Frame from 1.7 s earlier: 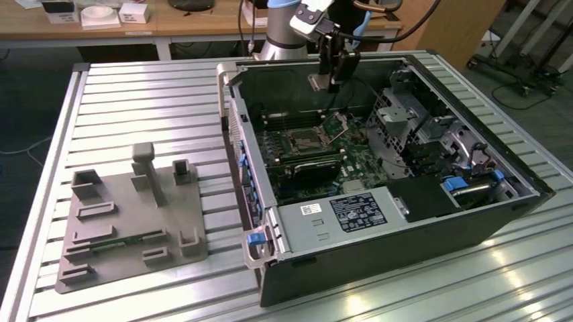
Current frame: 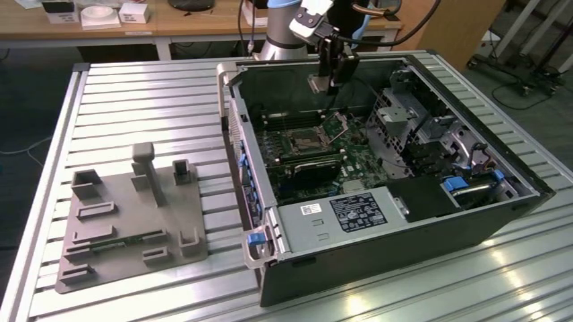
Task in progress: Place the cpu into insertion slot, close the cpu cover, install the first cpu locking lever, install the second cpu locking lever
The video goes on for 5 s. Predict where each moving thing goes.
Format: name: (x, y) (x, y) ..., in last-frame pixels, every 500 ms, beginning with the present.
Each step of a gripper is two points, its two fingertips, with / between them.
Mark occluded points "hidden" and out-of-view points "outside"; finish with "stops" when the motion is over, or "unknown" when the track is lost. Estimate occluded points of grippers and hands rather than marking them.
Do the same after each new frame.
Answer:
cpu chip: (321, 83) (321, 84) (319, 88) (318, 92) (317, 96) (316, 100) (315, 104) (314, 107) (313, 110) (312, 113) (311, 116)
gripper: (332, 99)/(325, 85) (332, 100)/(324, 85) (330, 103)/(323, 89) (330, 107)/(321, 92) (328, 111)/(320, 96) (327, 114)/(319, 100) (326, 117)/(318, 103) (324, 120)/(316, 106) (322, 123)/(314, 109) (321, 126)/(313, 112) (320, 129)/(313, 114)

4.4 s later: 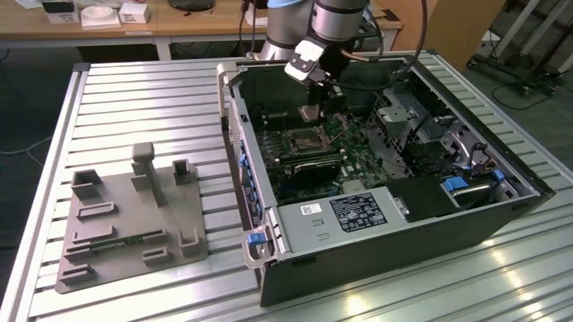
cpu chip: (312, 113) (312, 115) (311, 118) (310, 120) (309, 123) (308, 127) (308, 130) (307, 132) stops
gripper: (321, 126)/(314, 111) (320, 128)/(313, 114) (320, 130)/(313, 116) (319, 133)/(312, 119) (318, 136)/(311, 121) (317, 138)/(310, 124) (316, 141)/(309, 127) (315, 143)/(309, 129) stops

